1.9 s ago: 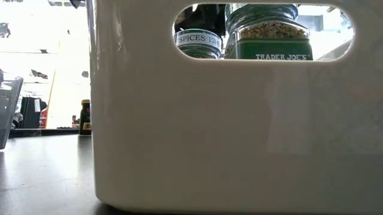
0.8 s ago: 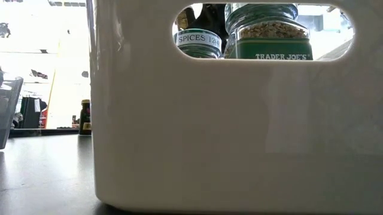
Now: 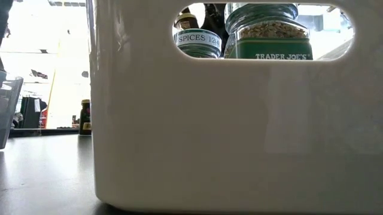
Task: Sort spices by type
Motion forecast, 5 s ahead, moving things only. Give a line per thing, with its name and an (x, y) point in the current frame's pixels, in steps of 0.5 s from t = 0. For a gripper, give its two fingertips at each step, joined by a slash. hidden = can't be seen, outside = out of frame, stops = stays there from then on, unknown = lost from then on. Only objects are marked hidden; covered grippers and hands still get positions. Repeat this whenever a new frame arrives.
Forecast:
left gripper: (175, 37)/(202, 37) (176, 39)/(203, 39) (175, 37)/(201, 37) (174, 35)/(200, 35) (176, 35)/(200, 35) (177, 35)/(201, 35) (177, 36)/(205, 35) (174, 37)/(214, 36) (168, 12)/(230, 9) outside outside

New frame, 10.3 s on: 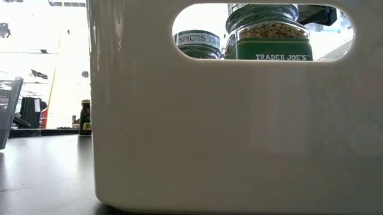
left gripper: outside outside (61, 30)/(84, 16) (76, 44)/(103, 31) (81, 64)/(110, 56) (80, 81)/(110, 76) (77, 94)/(109, 92) (74, 102)/(107, 102) (70, 106)/(103, 109) (71, 108)/(101, 112) (71, 108)/(95, 112)

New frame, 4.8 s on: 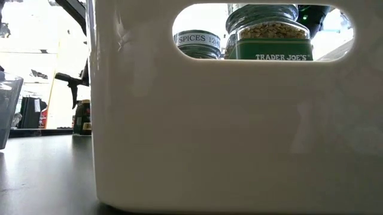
green-label spice jar: (81, 118) (75, 116) (77, 108) (83, 91) hidden hidden hidden hidden hidden (170, 4) (184, 10)
left gripper: (73, 109)/(101, 112) (68, 107)/(88, 110) (69, 99)/(88, 101) (76, 81)/(96, 80) (93, 66)/(113, 64) (110, 51)/(131, 48) (125, 35)/(147, 31) (138, 20)/(161, 16) (144, 12)/(168, 9) (153, 1)/(179, 0) (168, 3)/(195, 0)

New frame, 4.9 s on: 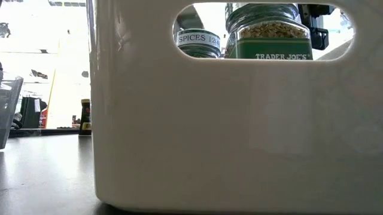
green-label spice jar: (183, 9) (192, 14) (190, 24) (183, 37) hidden hidden hidden hidden hidden hidden hidden
glass jar with SPICES lid label: (198, 93) (198, 93) (198, 91) (199, 90) (201, 85) stops
left gripper: (166, 3)/(193, 0) (177, 5)/(205, 0) (175, 12)/(203, 8) (169, 25)/(199, 21) (168, 48)/(200, 45) (169, 54)/(202, 51) (170, 59)/(203, 57) (171, 63)/(203, 61) (170, 63)/(204, 61) (168, 63)/(208, 61) (164, 62)/(214, 60)

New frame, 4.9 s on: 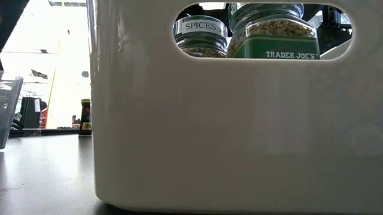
left gripper: (165, 63)/(214, 61) (163, 55)/(215, 54) (144, 36)/(192, 32) (113, 28)/(154, 22) (100, 51)/(137, 42) (98, 58)/(134, 49) stops
right gripper: outside outside outside outside outside outside (226, 25)/(263, 0) (246, 26)/(279, 0) (262, 31)/(290, 4) (266, 37)/(290, 15) (269, 39)/(277, 21)

